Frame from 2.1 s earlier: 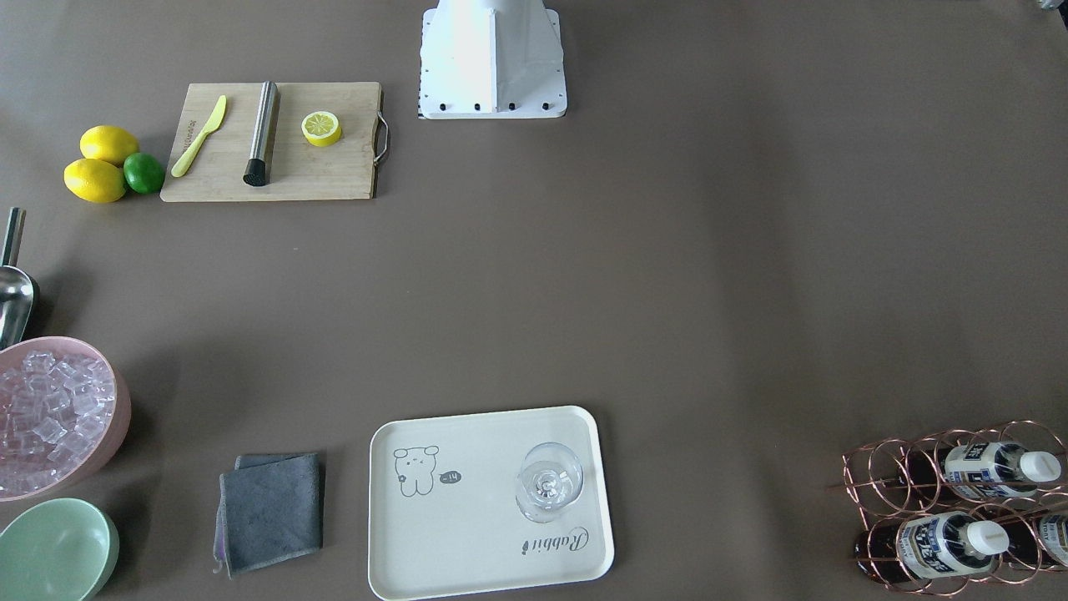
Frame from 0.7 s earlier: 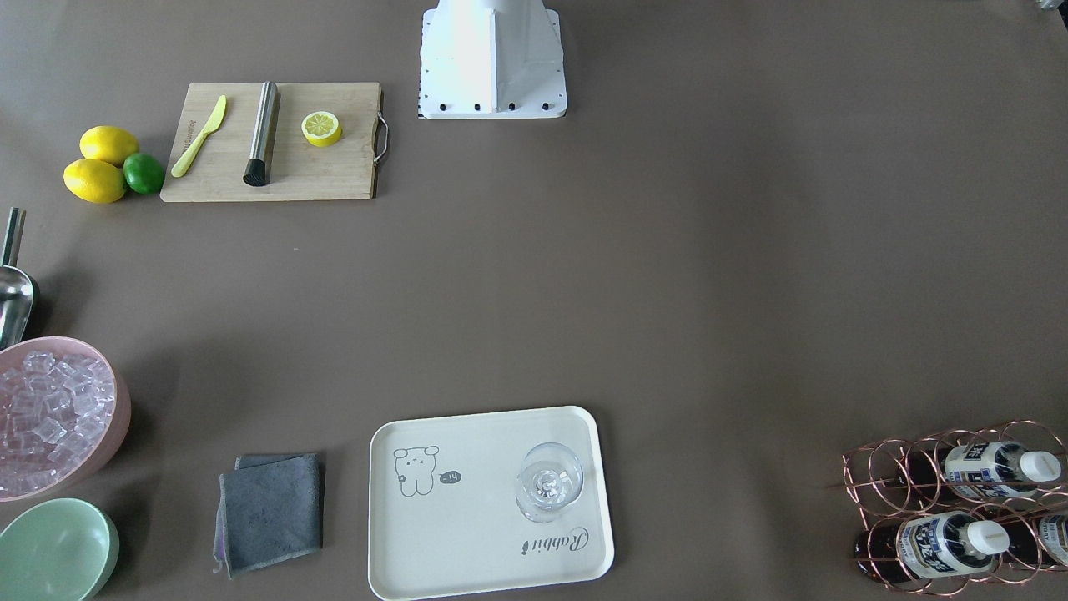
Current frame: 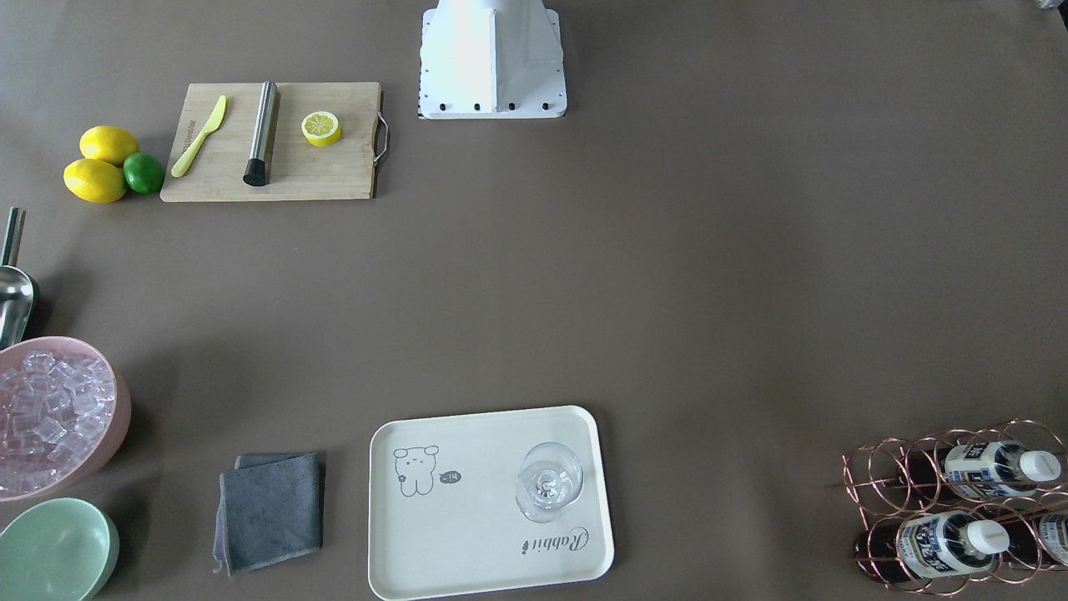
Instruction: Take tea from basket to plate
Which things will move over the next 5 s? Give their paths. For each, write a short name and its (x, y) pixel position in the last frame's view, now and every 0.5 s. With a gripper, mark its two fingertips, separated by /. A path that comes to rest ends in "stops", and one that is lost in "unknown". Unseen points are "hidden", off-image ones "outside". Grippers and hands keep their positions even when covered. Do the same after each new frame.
copper wire basket: (968, 507) (968, 507) (968, 507) (968, 507) (968, 507) (969, 501) (970, 494) (974, 482) (1000, 421) (995, 344) (879, 228)
tea bottle with white cap: (929, 546) (929, 546) (929, 546) (929, 546) (930, 546) (937, 545) (944, 545) (954, 539) (993, 473) (986, 390) (830, 268)
tea bottle with white cap: (976, 472) (976, 472) (976, 472) (976, 472) (976, 472) (981, 464) (985, 455) (992, 442) (1023, 379) (1014, 300) (878, 185)
tea bottle with white cap: (1048, 538) (1048, 538) (1048, 538) (1048, 538) (1048, 537) (1047, 528) (1047, 519) (1046, 511) hidden hidden (970, 243)
robot's left gripper: outside outside outside outside outside outside outside outside outside outside (1021, 127)/(1003, 112)

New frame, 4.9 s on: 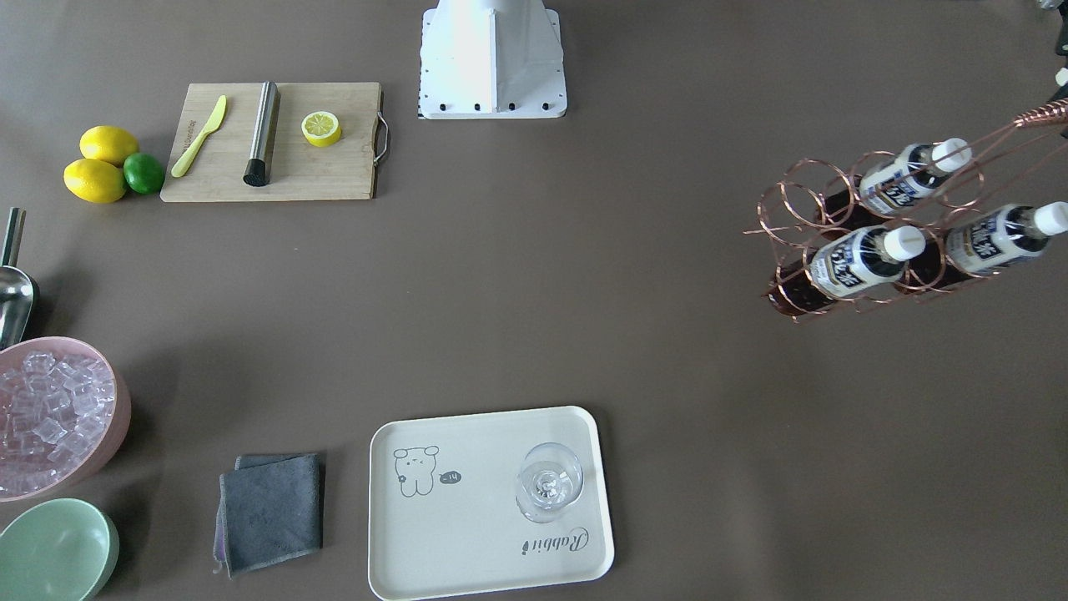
copper wire basket: (893, 229) (808, 226) (723, 223) (641, 219) (602, 207) (564, 194) (529, 185) (515, 194) (501, 203) stops
tea bottle with white cap: (844, 269) (755, 265) (666, 261) (581, 256) (542, 243) (504, 230) (468, 220) (455, 225) (441, 231) stops
tea bottle with white cap: (891, 185) (805, 186) (719, 186) (636, 186) (599, 176) (562, 166) (529, 158) (516, 167) (504, 175) stops
tea bottle with white cap: (985, 244) (893, 241) (802, 238) (715, 235) (673, 227) (632, 219) (595, 214) (581, 224) (567, 234) stops
robot's left gripper: (1062, 137)/(1043, 122) (865, 106)/(854, 91) (762, 121)/(754, 105) (665, 119)/(659, 103) (602, 124)/(598, 108) (558, 109)/(555, 93) (540, 112)/(537, 96) (525, 126)/(522, 109) (523, 136)/(521, 119) stops
robot's right gripper: outside outside outside outside outside outside outside (104, 227)/(33, 224) (240, 253)/(171, 243) (351, 253)/(284, 237) (424, 251)/(360, 230)

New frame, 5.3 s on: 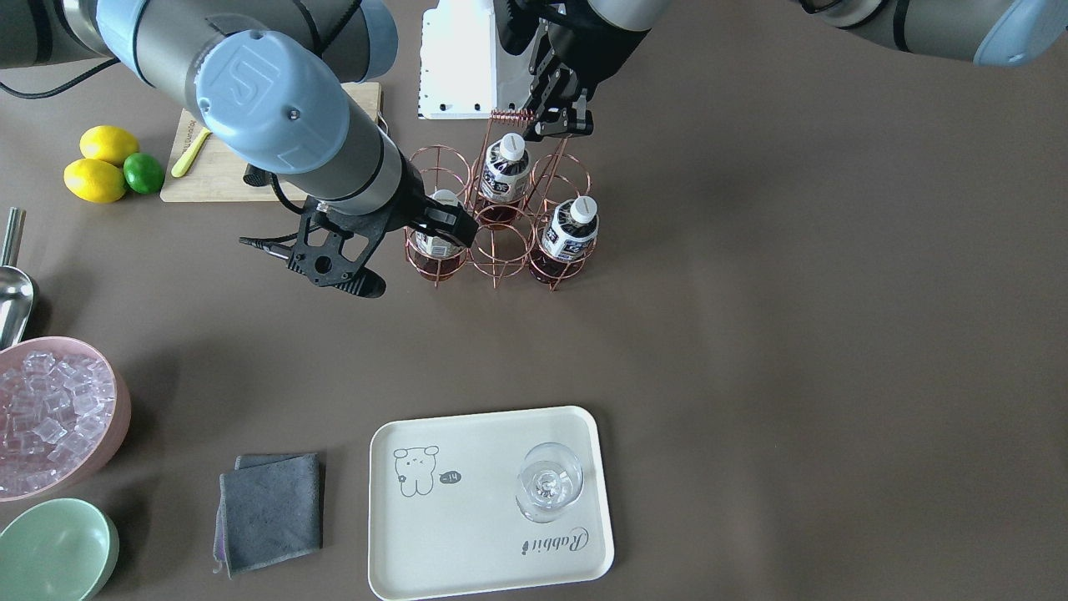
copper wire basket: (497, 207) (497, 207) (497, 207) (497, 206) (496, 206) (497, 206) (506, 208) (519, 210) (582, 206) (741, 263) (854, 323)
tea bottle with white cap: (437, 234) (438, 234) (439, 234) (436, 225) (432, 215) (424, 221) (402, 289) (382, 358) (383, 451) (408, 464) (419, 470)
tea bottle with white cap: (502, 179) (502, 179) (502, 179) (502, 179) (501, 179) (502, 179) (510, 181) (523, 183) (590, 171) (739, 219) (856, 276)
tea bottle with white cap: (566, 240) (566, 240) (566, 239) (565, 238) (565, 238) (566, 238) (574, 241) (589, 242) (670, 228) (835, 264) (942, 328)
robot's left gripper: (529, 143)/(526, 126) (530, 144)/(527, 127) (528, 142)/(525, 126) (526, 139)/(523, 123) (525, 139)/(523, 122) (526, 138)/(524, 122) (527, 138)/(525, 122) (560, 120)/(556, 103) (651, 96)/(643, 79) (839, 125)/(823, 109) (1036, 199)/(1014, 183)
robot's right gripper: (458, 238)/(395, 216) (472, 225)/(416, 205) (475, 219)/(426, 202) (465, 215)/(438, 205) (455, 213)/(430, 204) (439, 175)/(411, 164) (424, 171)/(393, 158) (382, 338)/(351, 326) (378, 433)/(350, 423) (403, 448)/(374, 439) (417, 461)/(388, 454)

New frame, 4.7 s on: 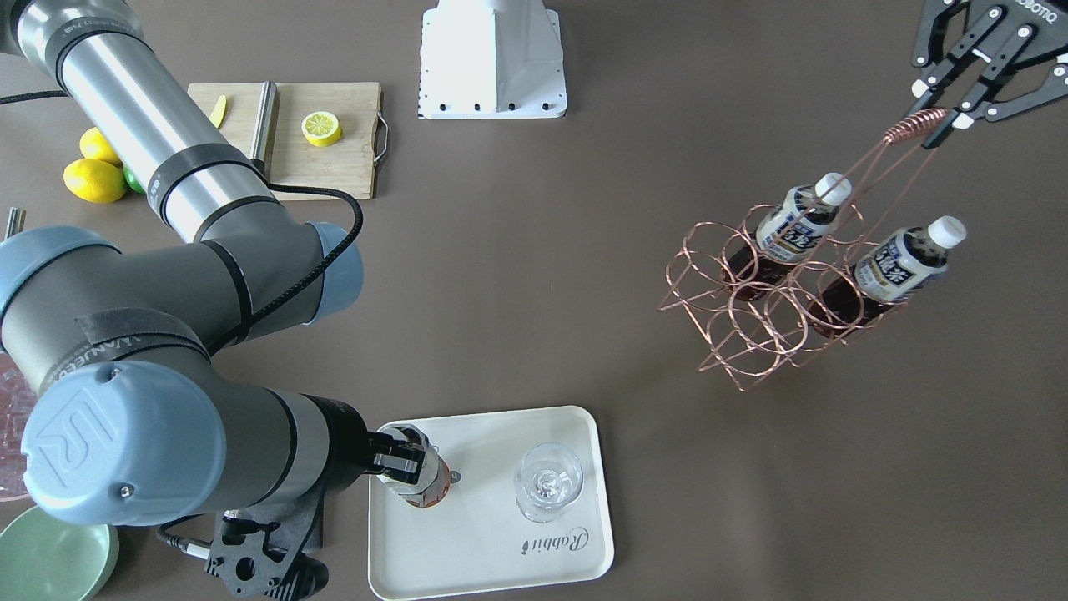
copper wire basket: (791, 280) (882, 342) (973, 404) (981, 430) (978, 451) (975, 470) (976, 483) (977, 494) (967, 494) (956, 494) (948, 494)
tea bottle with white cap: (786, 234) (887, 295) (988, 356) (1000, 385) (999, 410) (998, 432) (1001, 443) (1002, 454) (986, 455) (971, 455) (958, 456)
tea bottle with white cap: (886, 275) (967, 352) (1048, 428) (1055, 459) (1051, 484) (1048, 507) (1050, 518) (1051, 529) (1041, 526) (1032, 522) (1025, 519)
robot's left gripper: (911, 146)/(893, 130) outside/(1066, 212) outside outside outside outside outside outside outside outside outside
robot's right gripper: (409, 452)/(379, 444) (420, 463)/(391, 456) (426, 461)/(397, 454) (446, 466)/(378, 449) (421, 415)/(340, 396) (269, 360)/(196, 354) (104, 290)/(29, 299) outside outside outside outside

